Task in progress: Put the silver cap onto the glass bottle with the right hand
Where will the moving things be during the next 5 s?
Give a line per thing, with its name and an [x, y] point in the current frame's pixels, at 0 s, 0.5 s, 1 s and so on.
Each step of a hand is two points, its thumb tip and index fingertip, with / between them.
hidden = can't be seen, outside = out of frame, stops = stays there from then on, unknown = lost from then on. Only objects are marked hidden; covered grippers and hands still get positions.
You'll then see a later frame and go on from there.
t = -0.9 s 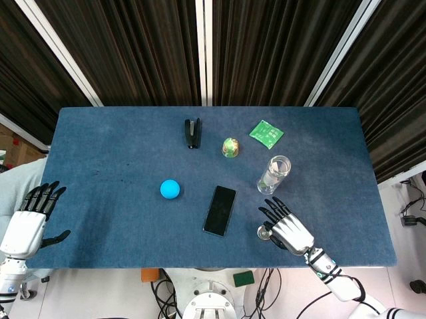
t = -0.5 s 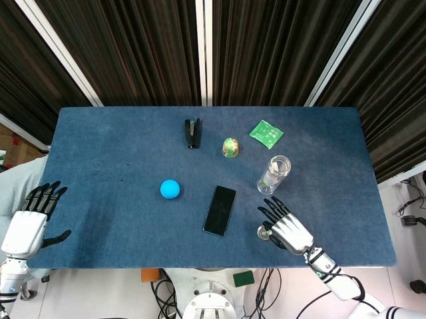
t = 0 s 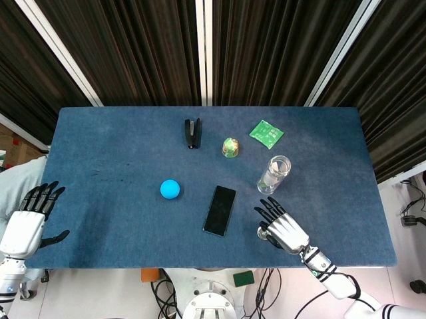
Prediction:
silver cap: [264, 233] [264, 233] [264, 233] [263, 231] [260, 220] [271, 190] [287, 162] [284, 161] [282, 162] [280, 165] [280, 165]
right robot hand: [267, 237]/[262, 228] [266, 237]/[262, 228] [266, 236]/[262, 228] [264, 235]/[260, 226] [262, 225]/[260, 215] [274, 195]/[273, 183] [288, 166]/[288, 155] [286, 165]/[285, 154] [284, 165]/[283, 155] [283, 169]/[274, 143] [282, 170]/[271, 127]

